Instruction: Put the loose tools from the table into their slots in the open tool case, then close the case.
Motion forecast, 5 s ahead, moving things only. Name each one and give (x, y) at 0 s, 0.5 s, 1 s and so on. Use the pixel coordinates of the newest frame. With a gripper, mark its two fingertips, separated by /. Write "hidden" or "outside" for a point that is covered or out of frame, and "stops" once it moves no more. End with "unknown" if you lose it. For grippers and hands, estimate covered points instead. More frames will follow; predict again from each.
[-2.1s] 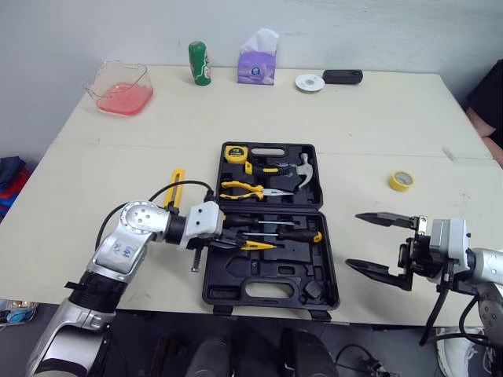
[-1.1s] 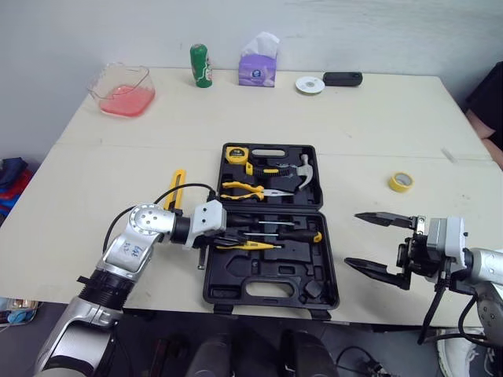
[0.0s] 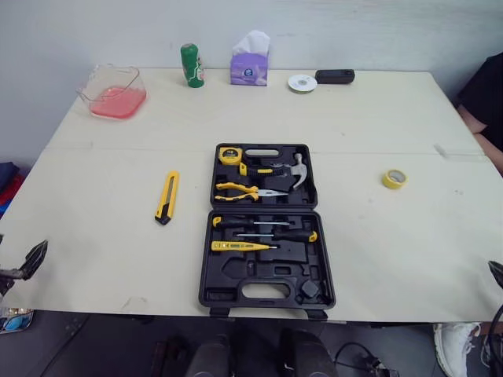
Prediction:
yellow utility knife: (171, 196) (171, 196) (171, 196) (171, 196) (171, 196) (170, 197) (169, 198) (188, 191) (232, 204) (270, 243) (271, 260)
left gripper: (0, 234)/(47, 240) (15, 229)/(57, 238) (69, 206)/(109, 213) (132, 190)/(165, 196) (157, 190)/(187, 194) (163, 190)/(189, 194) (162, 195)/(179, 198) (183, 189)/(193, 199) (229, 198)/(233, 218) (269, 233)/(268, 255) (273, 249)/(272, 272)
right gripper: (501, 236)/(489, 262) (501, 226)/(482, 248) (462, 202)/(428, 227) (392, 184)/(370, 221) (369, 187)/(352, 228) (361, 185)/(344, 227) (357, 184)/(340, 227) (360, 190)/(345, 234) (374, 210)/(360, 254) (388, 233)/(376, 278) (389, 240)/(379, 286)

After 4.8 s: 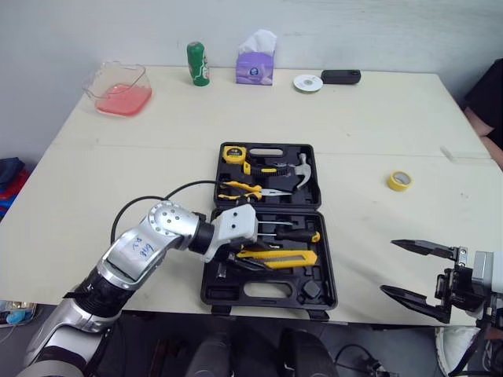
yellow utility knife: (273, 258) (270, 263) (266, 268) stops
left gripper: (274, 249)/(273, 269) (271, 250)/(270, 275) (268, 251)/(268, 280) (280, 239)/(275, 281) (275, 255)/(272, 269) (271, 264)/(269, 270) (269, 269)/(267, 274) (266, 265)/(263, 270) (196, 200)/(206, 240) (49, 206)/(88, 219) (68, 197)/(105, 213)
right gripper: (391, 242)/(380, 287) (386, 238)/(376, 284) (382, 235)/(373, 281) (381, 232)/(371, 278) (377, 233)/(368, 279) (376, 234)/(368, 280) (376, 235)/(368, 280) (381, 231)/(369, 274) (450, 201)/(417, 233) (501, 206)/(473, 218) (481, 202)/(467, 202)

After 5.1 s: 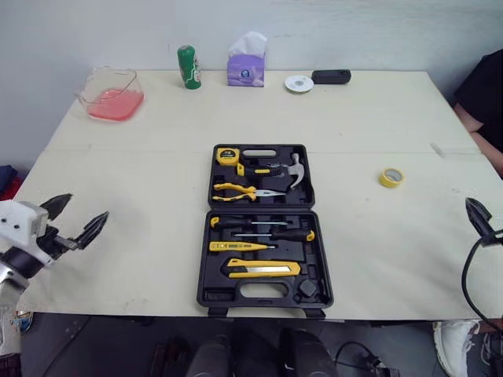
yellow tape roll: (398, 180) (398, 180) (398, 180) (398, 180) (394, 177) (391, 178) (390, 181) (354, 201) (325, 251) (315, 289) (316, 285)
left gripper: (72, 195)/(108, 211) (159, 165)/(182, 199) (210, 161)/(226, 202) (222, 164)/(237, 206) (226, 166)/(241, 209) (226, 166)/(241, 209) (230, 170)/(244, 216) (231, 201)/(237, 252) (229, 223)/(231, 277) (228, 232)/(230, 285) (228, 234)/(231, 287)
right gripper: (476, 201)/(466, 199) (438, 159)/(408, 184) (408, 161)/(389, 185) (397, 166)/(382, 193) (390, 170)/(375, 194) (388, 178)/(375, 194) (388, 181)/(380, 191) (355, 200)/(350, 212) (329, 251)/(328, 264) (319, 290)/(321, 303) (318, 285)/(322, 301)

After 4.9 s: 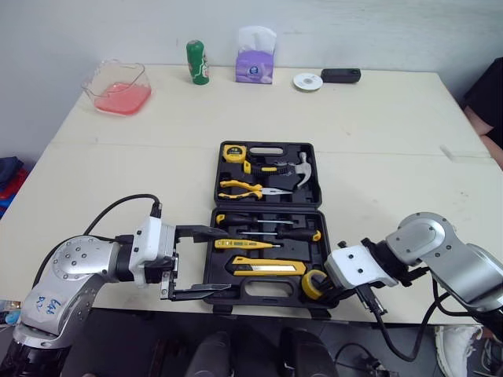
yellow utility knife: (265, 269) (265, 269) (265, 269) (265, 269) (265, 269) (265, 269) (265, 269) (265, 269) (265, 273) (265, 276) (265, 279)
yellow tape roll: (316, 285) (317, 287) (315, 287) (316, 288) (316, 289) (317, 289) (315, 288) (314, 287) (314, 293) (314, 299) (314, 303)
black plastic tool case: (269, 228) (269, 228) (269, 228) (269, 228) (269, 228) (269, 228) (269, 228) (269, 228) (269, 232) (269, 236) (269, 239)
left gripper: (229, 233)/(231, 287) (227, 237)/(229, 289) (225, 234)/(228, 287) (224, 234)/(227, 287) (224, 234)/(225, 287) (223, 233)/(224, 287) (213, 223)/(214, 251) (203, 212)/(204, 215) (202, 212)/(205, 217) (201, 211)/(205, 219) (195, 206)/(204, 216)
right gripper: (318, 286)/(321, 299) (315, 281)/(325, 308) (317, 280)/(331, 307) (313, 282)/(323, 302) (309, 284)/(315, 297) (306, 286)/(307, 292) (315, 251)/(316, 256) (325, 215)/(325, 219) (327, 215)/(326, 222) (330, 215)/(327, 225) (335, 213)/(332, 224)

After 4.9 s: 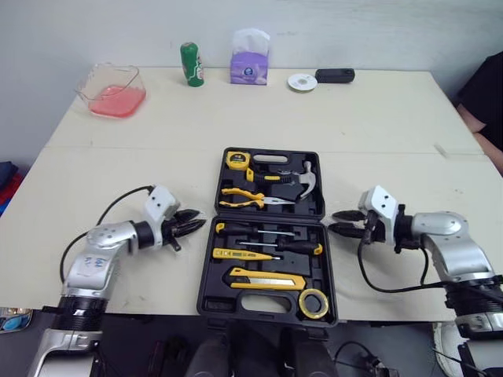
yellow voltage tester pen: (245, 255) (244, 254) (243, 254) (242, 254) (242, 254) (241, 252) (240, 232) (235, 211) (235, 215) hidden hidden
yellow utility knife: (265, 280) (264, 279) (263, 278) (262, 278) (262, 278) (260, 275) (258, 255) (251, 232) (252, 235) hidden hidden
yellow tape roll: (314, 303) (314, 303) (312, 302) (311, 302) (311, 301) (309, 299) (305, 275) (293, 251) (295, 254) hidden hidden
black plastic tool case: (269, 239) (269, 239) (267, 237) (266, 236) (266, 236) (265, 234) (263, 208) (259, 183) (259, 213) (262, 225) (263, 225)
left gripper: (200, 211)/(206, 221) (177, 183)/(198, 200) (205, 189)/(217, 193) (223, 194)/(229, 190) (223, 194)/(229, 190) (221, 194)/(227, 189) (219, 177)/(223, 171) (207, 156)/(212, 159) (194, 170)/(201, 189) (153, 187)/(172, 208) (175, 191)/(181, 198)
right gripper: (332, 214)/(328, 227) (350, 207)/(347, 210) (329, 196)/(327, 201) (316, 193)/(316, 200) (311, 198)/(311, 205) (310, 195)/(310, 202) (315, 176)/(315, 182) (318, 165)/(315, 172) (327, 184)/(323, 199) (348, 202)/(336, 229) (333, 217)/(329, 227)

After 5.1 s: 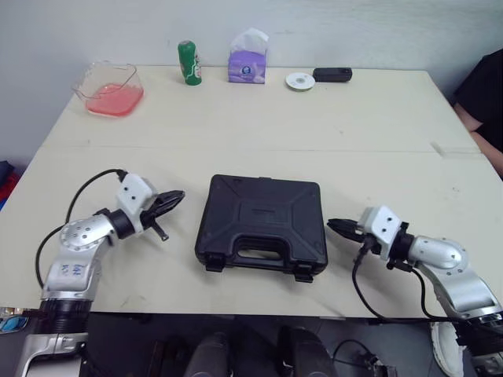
left gripper: (183, 192)/(185, 195) (192, 213)/(193, 217) (198, 230)/(199, 235) (211, 226)/(212, 231) (243, 197)/(244, 202) (294, 200)/(296, 205) (318, 218)/(320, 222) (315, 224)/(317, 228) (307, 225)/(307, 228) (303, 222)/(305, 225) (273, 207)/(275, 211)
right gripper: (329, 220)/(327, 225) (316, 212)/(316, 217) (306, 199)/(306, 205) (311, 200)/(311, 206) (337, 230)/(336, 235) (339, 253)/(337, 257) (327, 262)/(325, 267) (315, 254)/(314, 258) (308, 248)/(307, 253) (307, 244)/(307, 249) (294, 262)/(293, 268)

